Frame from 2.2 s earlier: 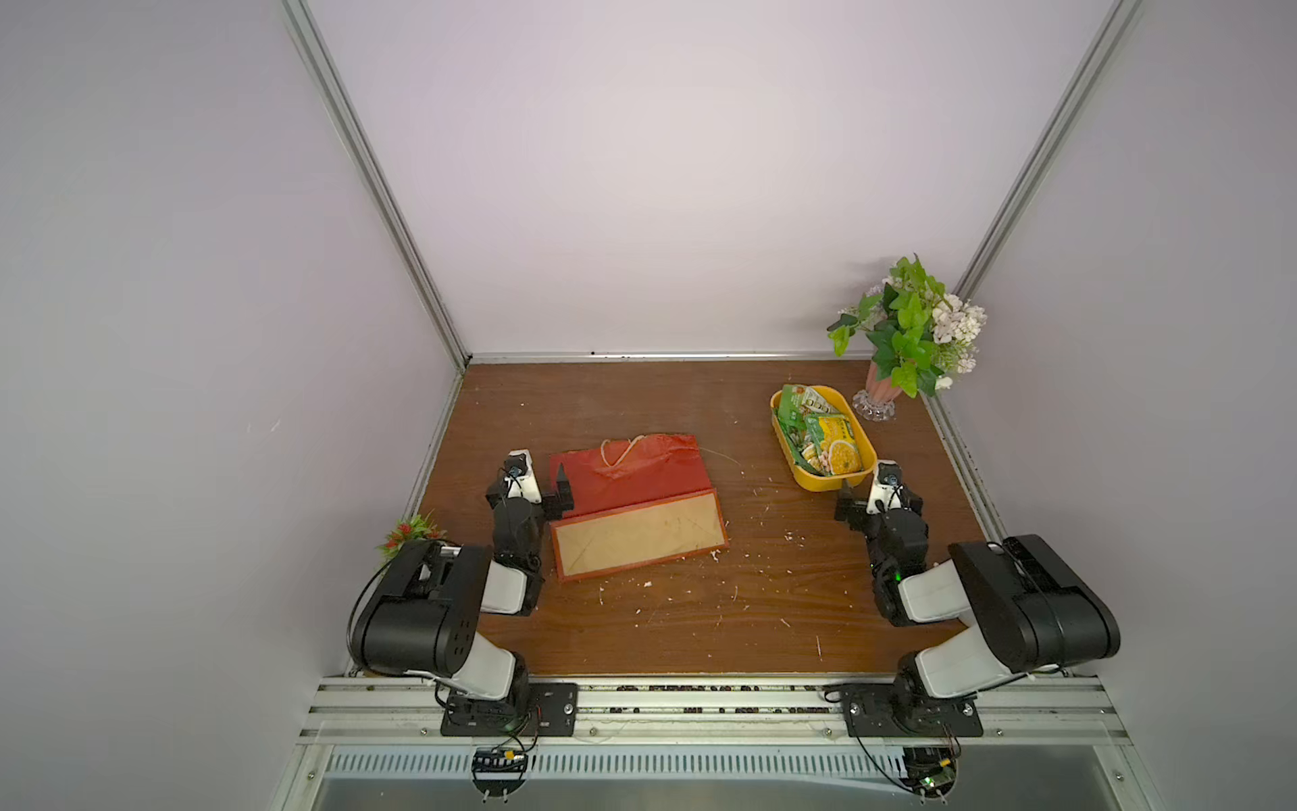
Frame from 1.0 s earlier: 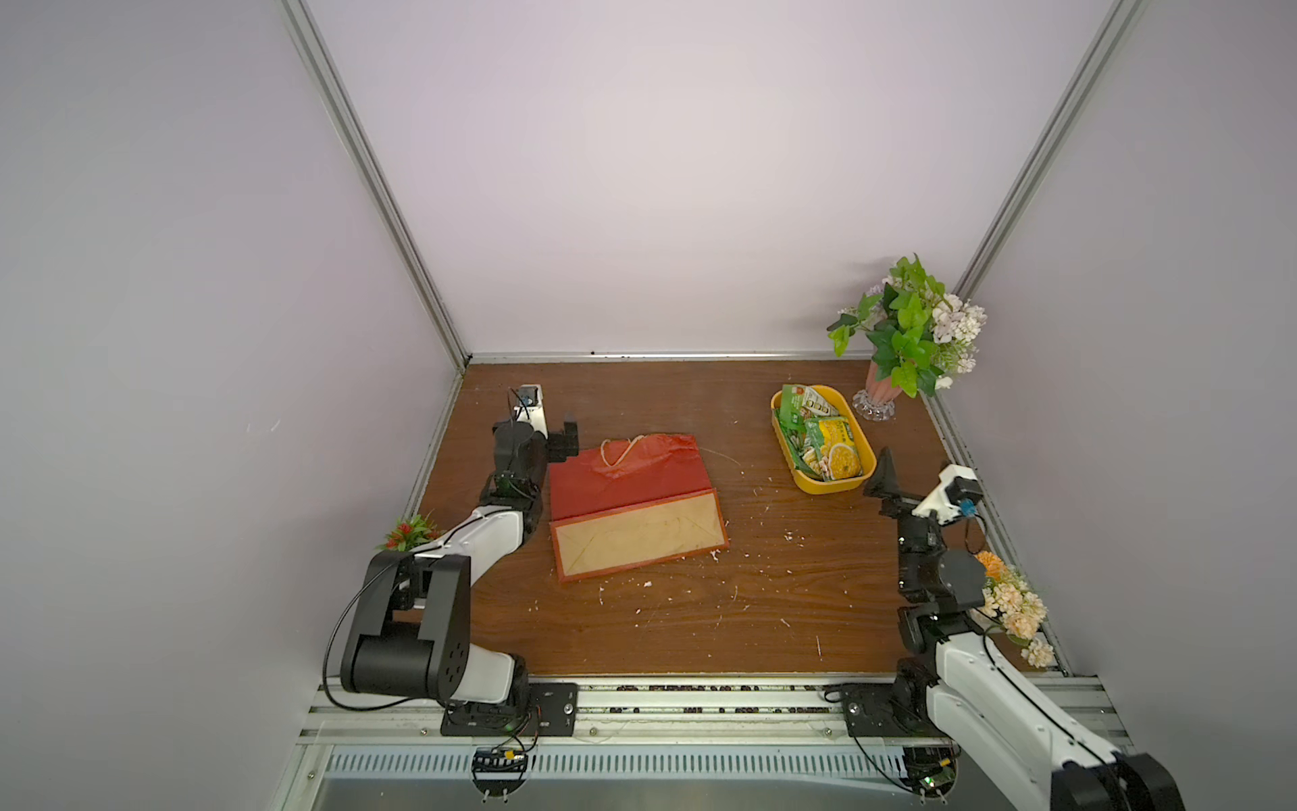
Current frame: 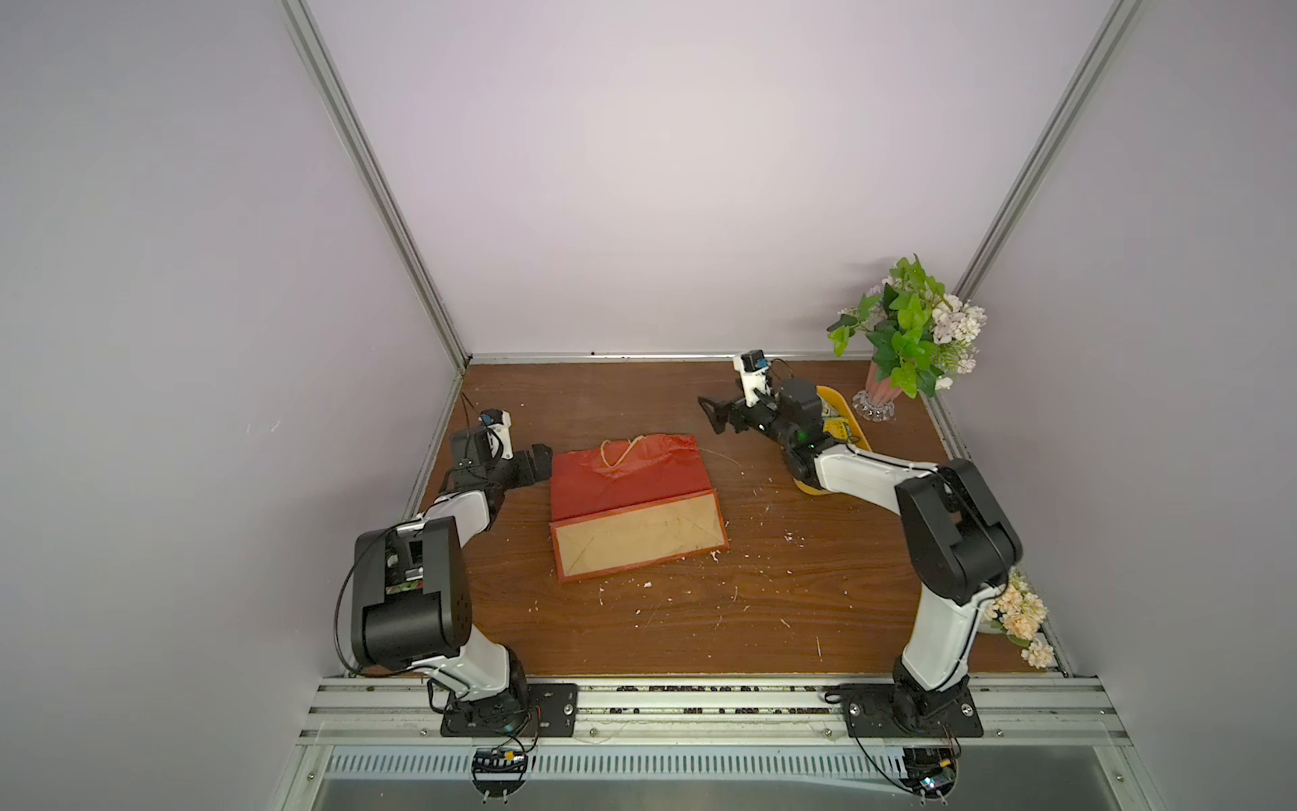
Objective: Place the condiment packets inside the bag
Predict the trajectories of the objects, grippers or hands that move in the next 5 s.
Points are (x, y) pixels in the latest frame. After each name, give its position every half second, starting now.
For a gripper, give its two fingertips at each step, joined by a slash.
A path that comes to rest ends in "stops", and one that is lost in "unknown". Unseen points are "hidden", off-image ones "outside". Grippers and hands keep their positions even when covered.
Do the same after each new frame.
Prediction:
red paper bag: (634, 505) (634, 507) (632, 509) (632, 476) (661, 414) (678, 422) (670, 451) (670, 439) stops
robot's left gripper: (508, 456)/(550, 450) (502, 483)/(542, 475) (501, 478)/(541, 473) (500, 457)/(543, 457) (501, 408)/(547, 416) (562, 383)/(605, 397) (616, 359)/(665, 374) (646, 361)/(698, 382) (646, 372)/(682, 388) (649, 377)/(699, 401) (645, 377)/(693, 400)
robot's right gripper: (699, 398)/(732, 380) (636, 425)/(656, 401) (649, 460)/(658, 445) (667, 443)/(667, 442) (699, 398)/(699, 398) (692, 446)/(692, 446) (678, 467)/(679, 467) (663, 465)/(663, 465) stops

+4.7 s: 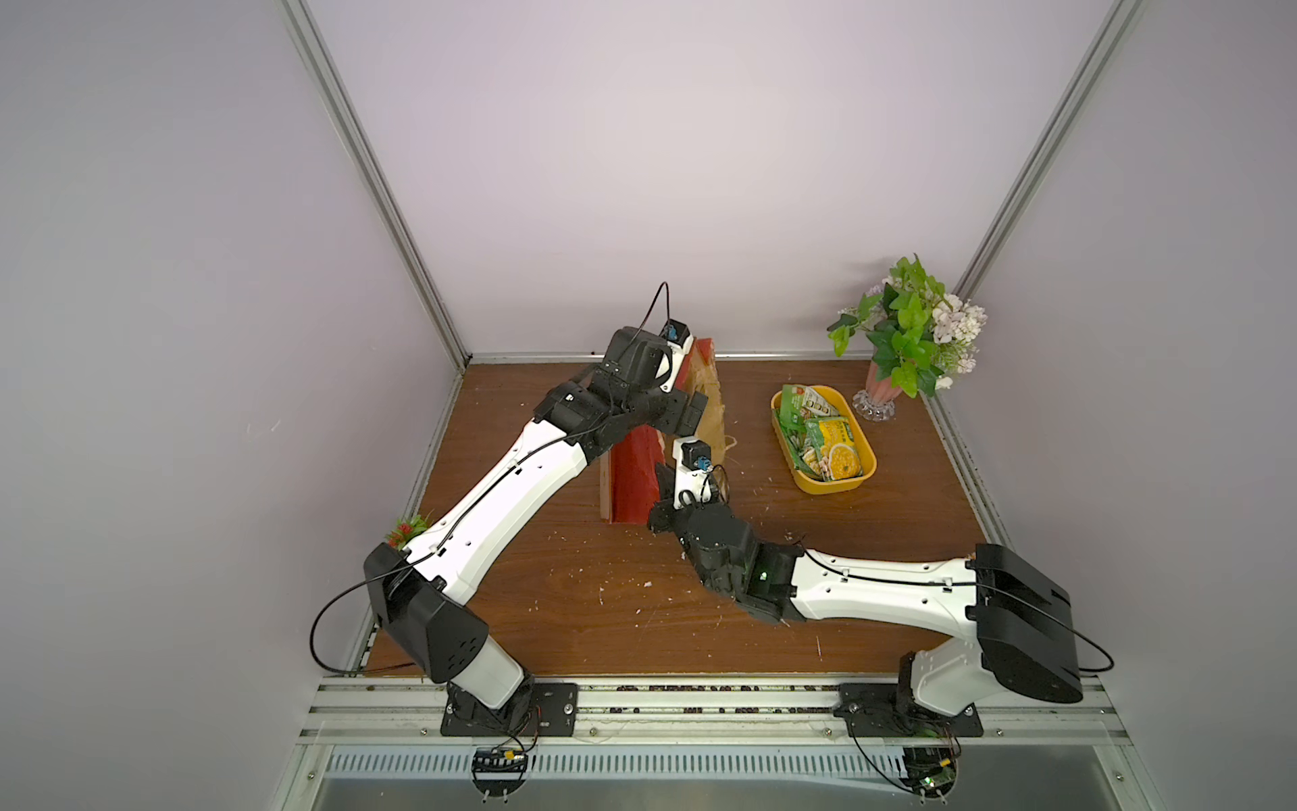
red paper bag: (663, 436) (668, 440) (675, 449) (653, 444) (655, 436) (657, 427) (658, 429) (663, 440) (672, 444) (682, 459) (685, 460)
robot's left gripper: (657, 381)/(706, 405) (641, 383)/(688, 406) (660, 397)/(660, 397) (642, 387)/(642, 387) (639, 383)/(639, 383) (633, 388)/(633, 388) (607, 391)/(607, 391) (601, 402)/(602, 402) (595, 404)/(596, 404) (619, 381)/(635, 392) (592, 356)/(644, 383)
robot's right gripper: (655, 465)/(655, 465) (655, 465)/(655, 465) (651, 464)/(670, 459) (707, 440)/(756, 438) (699, 438)/(730, 441) (690, 434)/(691, 434) (696, 418)/(697, 418) (721, 415)/(722, 414) (738, 413)/(739, 413) (708, 428)/(709, 427) (704, 422)/(709, 420)

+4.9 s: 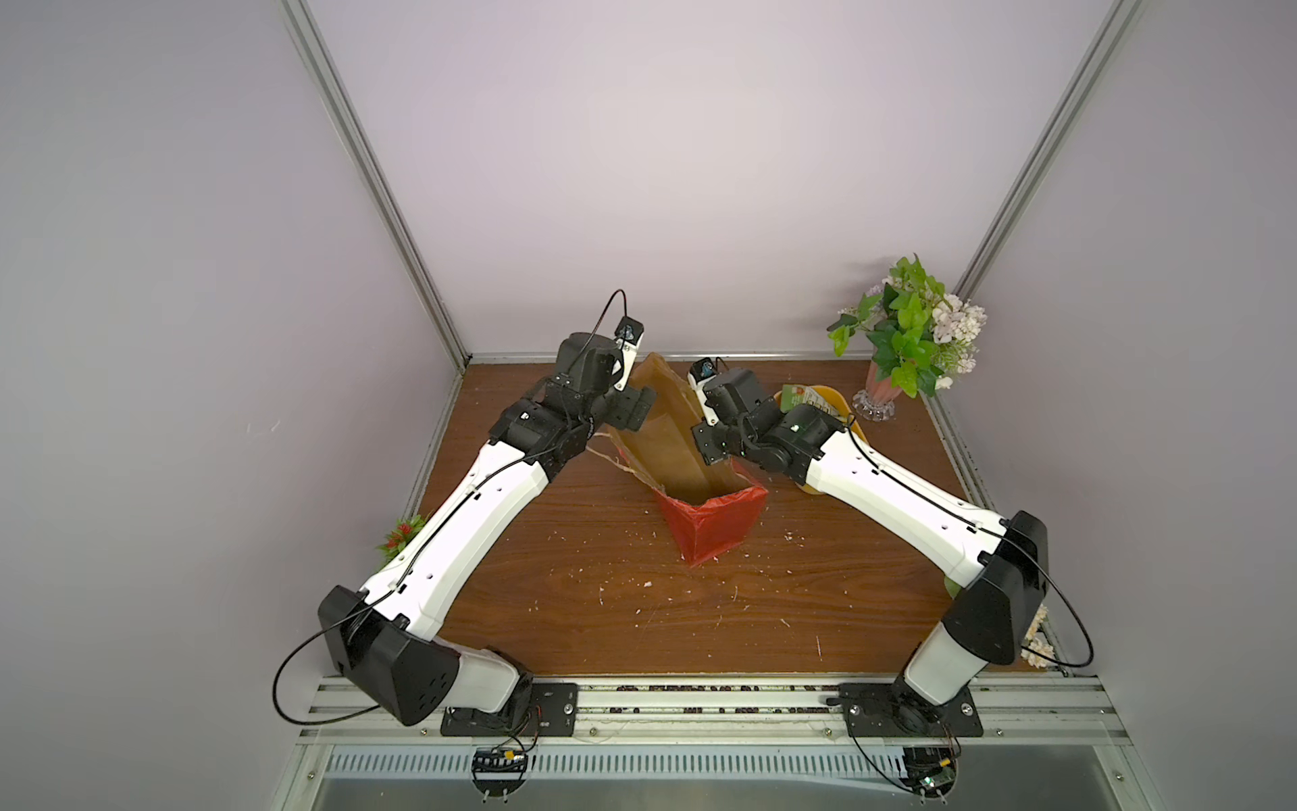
green condiment packet: (825, 434) (825, 434) (825, 434) (825, 434) (825, 434) (825, 434) (831, 431) (850, 429) (875, 426) (895, 421) (907, 415)
robot's left gripper: (598, 362)/(647, 389) (536, 346)/(593, 364) (502, 408)/(553, 416) (522, 451)/(569, 459) (534, 482)/(577, 486) stops
robot's right gripper: (703, 425)/(705, 424) (690, 411)/(728, 401) (757, 397)/(810, 392) (800, 497)/(847, 502) (799, 434)/(840, 439) (796, 429)/(827, 432) (819, 422)/(829, 423) (843, 412)/(843, 412) (869, 401)/(869, 401) (881, 390)/(881, 390) (915, 392)/(915, 392)

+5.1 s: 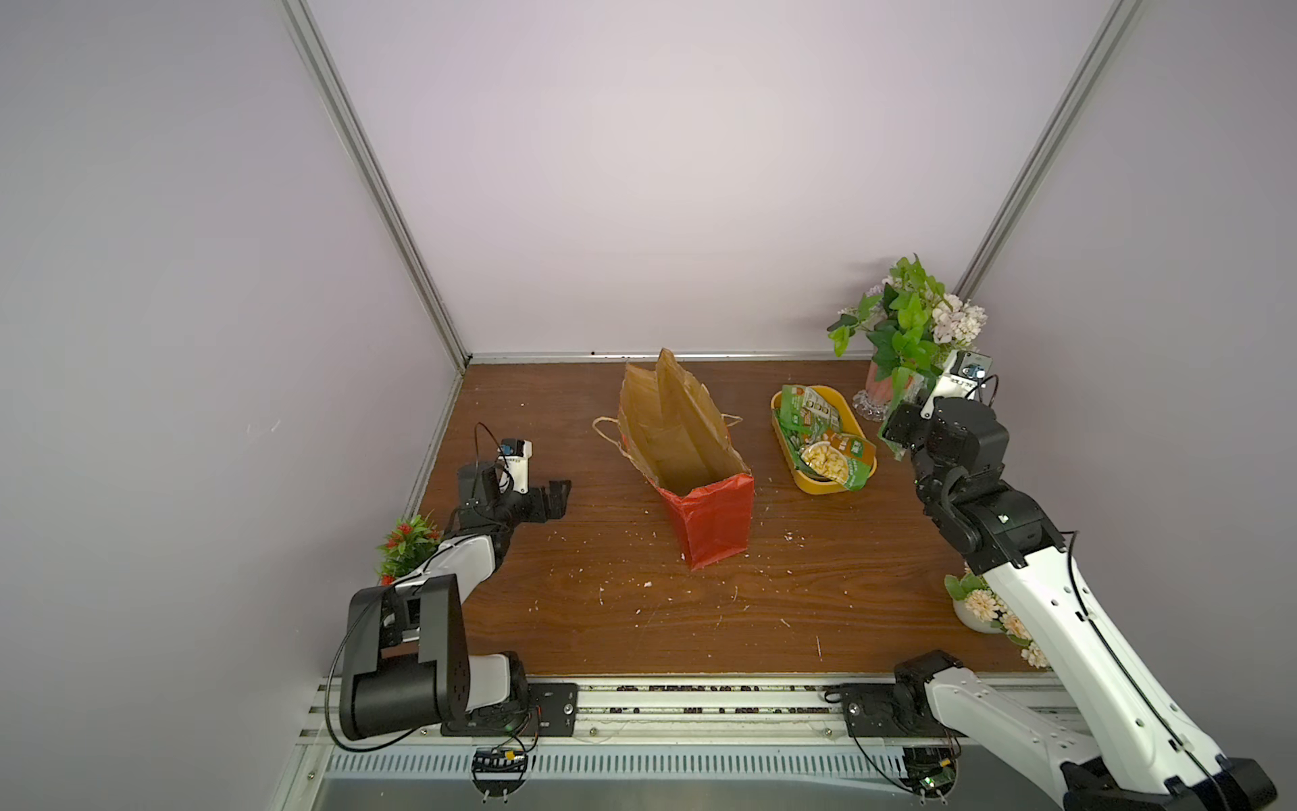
green condiment packet: (910, 414) (857, 381) (742, 365) (710, 413) (679, 460) (693, 470) stops
robot's right gripper: (917, 389)/(918, 389) (884, 362)/(885, 362) (769, 336)/(769, 336) (680, 365)/(680, 365) (676, 371)/(707, 362) (775, 366)/(819, 364) (815, 431)/(857, 440) (811, 427)/(849, 438) (808, 423)/(839, 432) (809, 431)/(838, 439) (826, 427)/(829, 428)

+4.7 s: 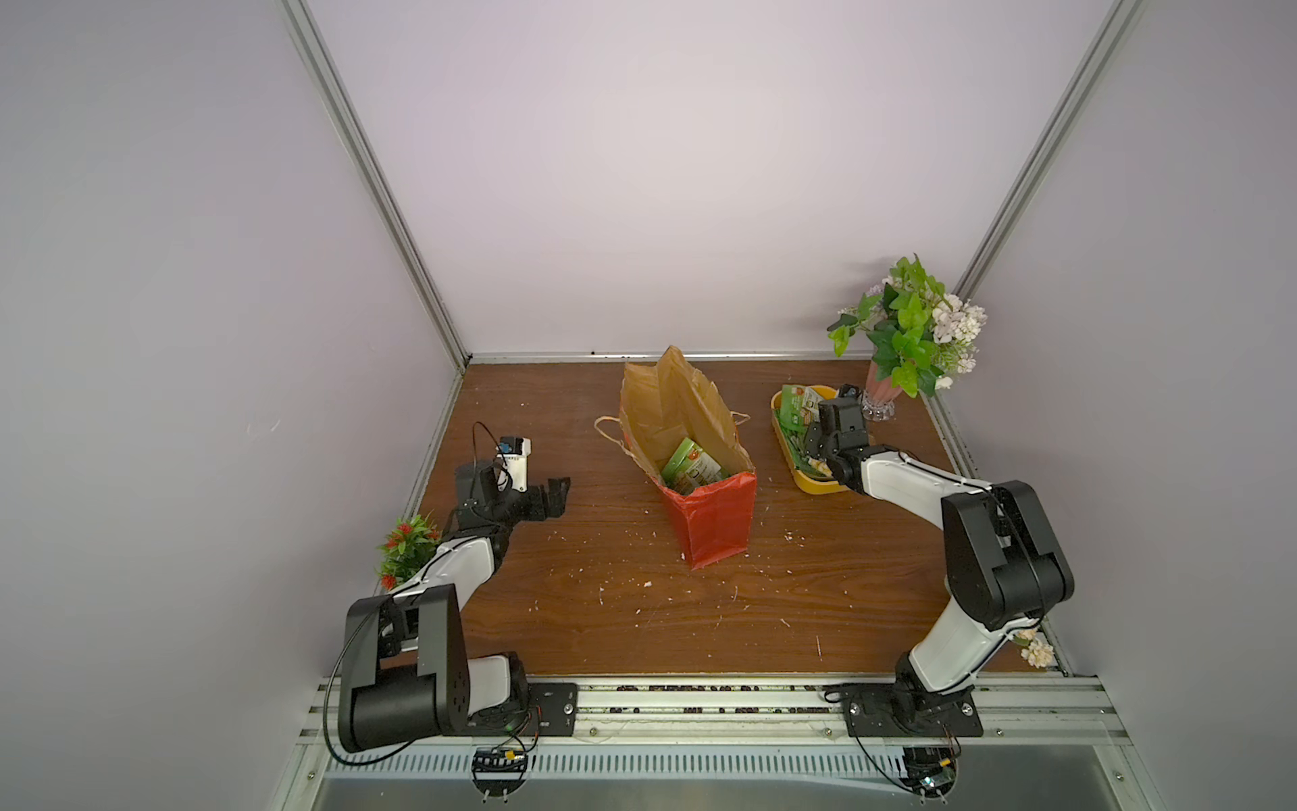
orange and green condiment packet: (835, 458) (826, 425) (817, 392) (777, 403) (730, 424) (682, 446) stops
robot's right gripper: (814, 432)/(832, 437) (837, 407)/(839, 407) (815, 387)/(817, 387) (708, 365)/(710, 364) (655, 406)/(662, 403) (669, 389)/(689, 381) (782, 383)/(818, 385) (806, 426)/(848, 429) (804, 435)/(842, 428) (800, 423)/(834, 414) (797, 426)/(830, 417)

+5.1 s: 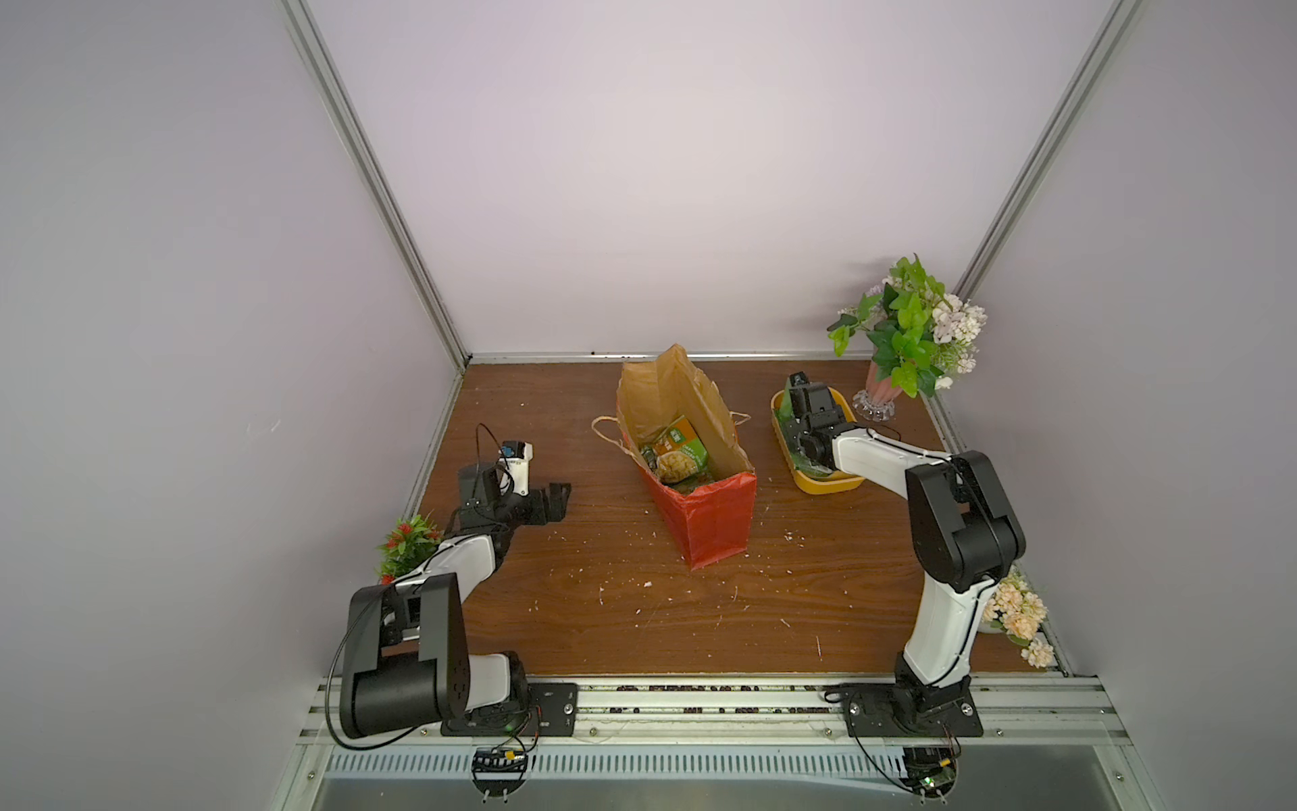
orange and green condiment packet: (811, 422) (811, 422) (811, 422) (811, 422) (811, 422) (811, 422) (817, 411) (821, 409) (823, 400) (781, 370) (730, 365)
robot's right gripper: (796, 427)/(830, 417) (797, 424)/(826, 416) (817, 408)/(826, 406) (800, 414)/(839, 406) (801, 437)/(838, 424) (800, 427)/(830, 414) (813, 404)/(833, 399) (824, 396)/(828, 395) (833, 372)/(833, 372) (831, 346)/(831, 346) (768, 341)/(768, 341)

